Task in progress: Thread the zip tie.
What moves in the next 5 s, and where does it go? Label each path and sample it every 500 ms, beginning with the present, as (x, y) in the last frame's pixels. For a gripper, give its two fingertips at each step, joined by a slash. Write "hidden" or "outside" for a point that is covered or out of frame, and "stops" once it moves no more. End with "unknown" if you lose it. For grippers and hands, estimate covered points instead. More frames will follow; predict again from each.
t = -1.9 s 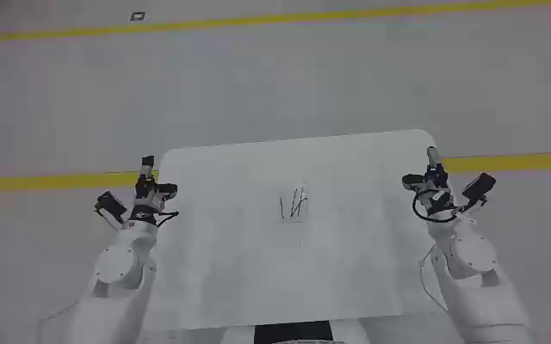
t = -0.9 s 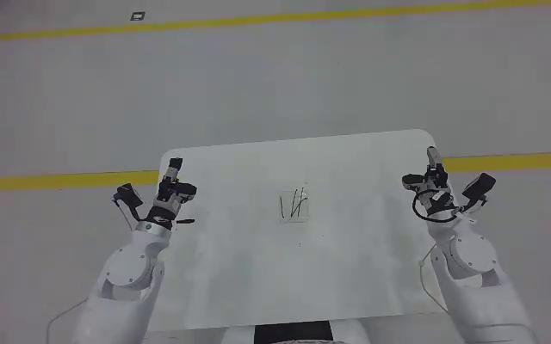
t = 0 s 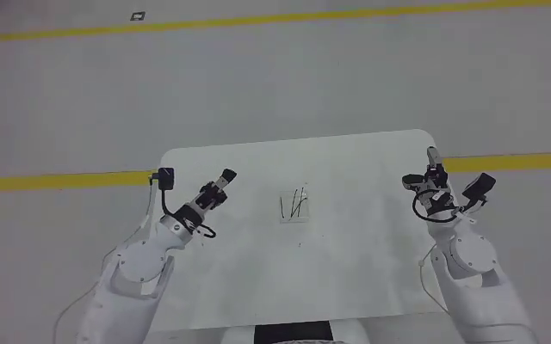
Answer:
robot's left gripper: (219, 189)/(232, 172) (229, 196)/(254, 181) (229, 196)/(254, 181) (240, 199)/(276, 190) (242, 199)/(278, 190) (267, 197)/(305, 201) stops

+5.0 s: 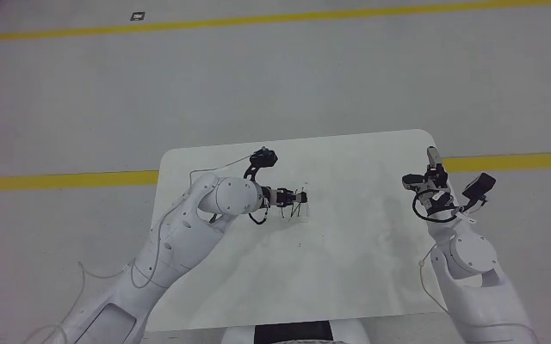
robot's left gripper: (266, 196)/(306, 197) (274, 196)/(315, 201) (275, 199)/(316, 205) (276, 196)/(317, 203) (284, 197)/(306, 202) (289, 199)/(303, 202) (289, 200)/(299, 202) stops

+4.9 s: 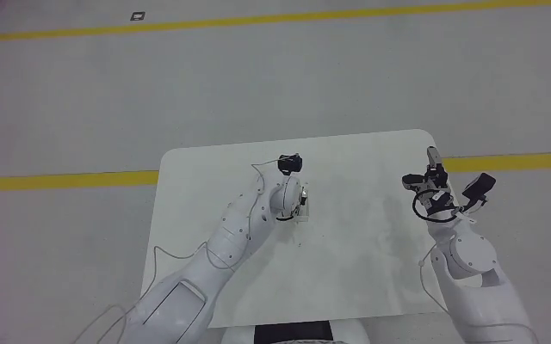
black zip tie: hidden hidden hidden (288, 201) (285, 201) (275, 201) (266, 203) (263, 204) (262, 203) (257, 203) (251, 202)
robot's left gripper: (289, 199)/(298, 201) (294, 199)/(295, 199) (289, 200)/(289, 201) (286, 200)/(286, 200) (282, 197)/(283, 197) (282, 197)/(282, 197) (267, 202)/(267, 203) (267, 203)/(267, 203) (265, 198)/(265, 199) (260, 198)/(260, 198) (251, 196)/(251, 196)

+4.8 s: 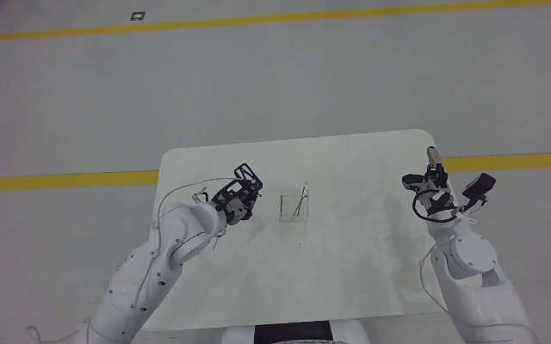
robot's right gripper: (433, 146)/(409, 177) (431, 145)/(408, 176) (343, 168)/(355, 193) (328, 178)/(345, 200) (292, 197)/(306, 226) (281, 198)/(293, 230) (271, 190)/(283, 224) (264, 193)/(277, 228) (266, 183)/(276, 218) (265, 183)/(276, 217) (262, 184)/(269, 208)

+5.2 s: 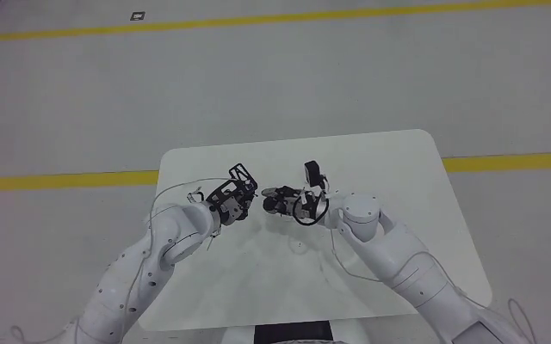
black zip tie: (248, 201) (248, 201) (248, 201) (249, 200) (253, 197) (261, 192) (269, 187) (279, 186) (277, 189) (274, 196) (272, 202)
robot's left gripper: (250, 196)/(251, 196) (250, 196)/(251, 196) (250, 196)/(251, 196) (250, 196)/(251, 196) (249, 194)/(252, 198) (233, 179)/(262, 217) (230, 179)/(262, 214) (230, 187)/(253, 201) (238, 195)/(249, 198) (246, 203)/(241, 192) (260, 203)/(250, 185)
robot's right gripper: (262, 190)/(265, 201) (257, 188)/(260, 198) (255, 191)/(256, 197) (255, 194)/(255, 194) (256, 193)/(256, 194) (265, 189)/(265, 189) (271, 186)/(271, 186) (282, 186)/(282, 186) (281, 189)/(281, 189) (286, 198)/(286, 198) (278, 201)/(278, 202)

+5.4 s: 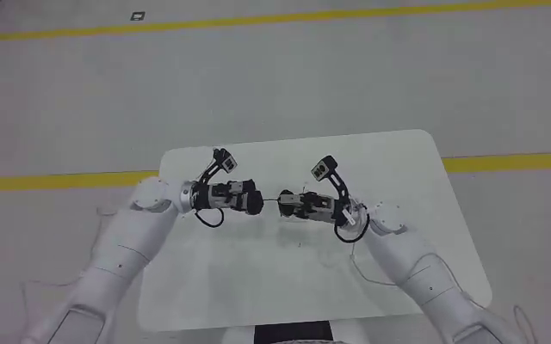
robot's left gripper: (262, 204)/(252, 185) (266, 212)/(258, 193) (269, 215)/(260, 194) (270, 216)/(262, 194) (274, 215)/(269, 198) (275, 212)/(272, 202) (275, 211)/(272, 202) (274, 209)/(273, 201) (274, 208)/(273, 203) stops

